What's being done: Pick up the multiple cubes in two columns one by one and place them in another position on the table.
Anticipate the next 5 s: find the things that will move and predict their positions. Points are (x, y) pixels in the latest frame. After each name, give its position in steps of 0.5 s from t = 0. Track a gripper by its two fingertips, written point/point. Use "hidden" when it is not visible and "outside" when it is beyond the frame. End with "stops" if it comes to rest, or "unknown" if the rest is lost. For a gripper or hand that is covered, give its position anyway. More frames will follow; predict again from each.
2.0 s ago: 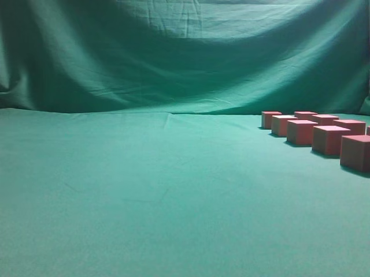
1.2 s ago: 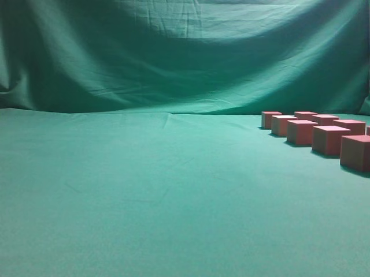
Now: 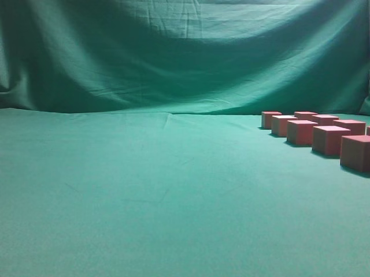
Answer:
pink cube: (362, 154) (362, 154) (362, 154) (362, 154) (362, 151) (331, 109) (280, 77) (250, 108) (228, 131) stops
black robot gripper: outside outside outside (347, 117)/(369, 115) (335, 150)/(369, 144) (312, 117)/(340, 107) (263, 86)/(290, 75) (236, 117)/(258, 108) (216, 141)/(233, 133) (201, 107)/(229, 102) outside

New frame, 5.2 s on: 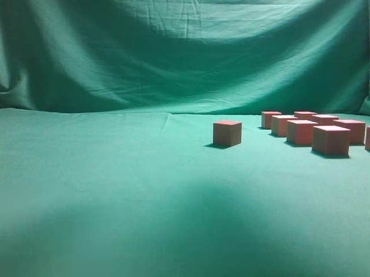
pink cube: hidden hidden hidden hidden (293, 27) (229, 52) (189, 98) (188, 116) (189, 124) (189, 128) (190, 130)
black robot gripper: outside outside outside outside (281, 28)/(304, 22) (220, 54)/(236, 50) (184, 102)/(193, 98) (184, 120)/(191, 116) (185, 128)/(192, 123) (184, 133)/(193, 128) (185, 135)/(194, 129)

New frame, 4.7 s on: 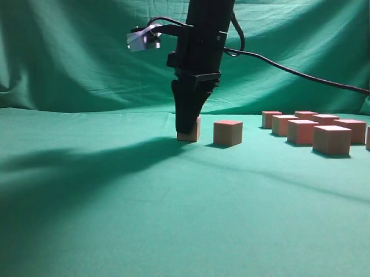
pink cube: (331, 140) (331, 140) (331, 140) (331, 140) (331, 140) (331, 140) (331, 140) (334, 140) (336, 139) (225, 39) (152, 91)
black robot gripper: (184, 134)/(193, 129) (186, 135)/(195, 130) (184, 138)/(197, 129) outside outside outside (321, 118)/(369, 114) (320, 136)/(356, 128) (319, 147)/(349, 136) (209, 44)/(238, 35) (137, 96)/(164, 95)

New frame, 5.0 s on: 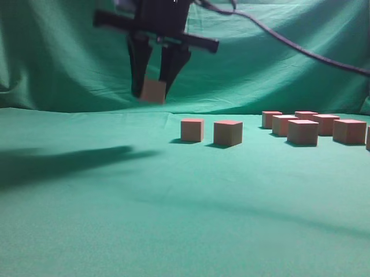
pink cube: (152, 91) (154, 111) (155, 127) (156, 128) stops
pink cube: (369, 139) (369, 139) (369, 139) (369, 139) (369, 139) (369, 139) (369, 139) (369, 139) (369, 139) (369, 139) (365, 110)
black robot gripper: (137, 96)/(164, 95) (139, 117)/(165, 116) (140, 128)/(164, 127) (137, 111)/(161, 110) (134, 94)/(157, 93) outside outside outside (367, 107)/(369, 105) (367, 141)/(369, 137) (347, 115)/(369, 110)

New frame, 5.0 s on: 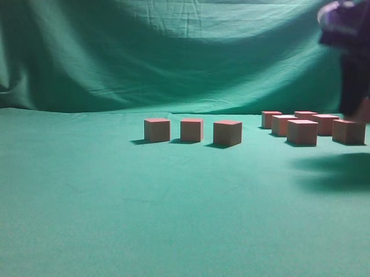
pink cube: (365, 110) (282, 115) (199, 120) (133, 125) (132, 133) (132, 135) stops
black robot gripper: (347, 115)/(369, 110) (265, 120)/(290, 118) (183, 124)/(210, 127) (117, 129)/(146, 135) (117, 136)/(145, 141) (114, 138)/(147, 145) (111, 137)/(157, 145) (103, 82)/(157, 94) outside outside (302, 80)/(353, 79)

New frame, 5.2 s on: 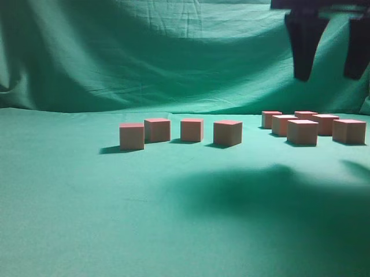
pink cube: (302, 132) (302, 132) (301, 132) (273, 94) (183, 82) (150, 129) (145, 140) (146, 143) stops
black robot gripper: (302, 80)/(353, 79) (287, 111)/(331, 110) (279, 136)/(309, 132) (257, 95)/(282, 90) (164, 83)/(191, 76) (131, 132)/(156, 124) (127, 143)/(153, 136) (128, 146)/(154, 138) (110, 121)/(167, 117) (119, 49)/(169, 51) outside

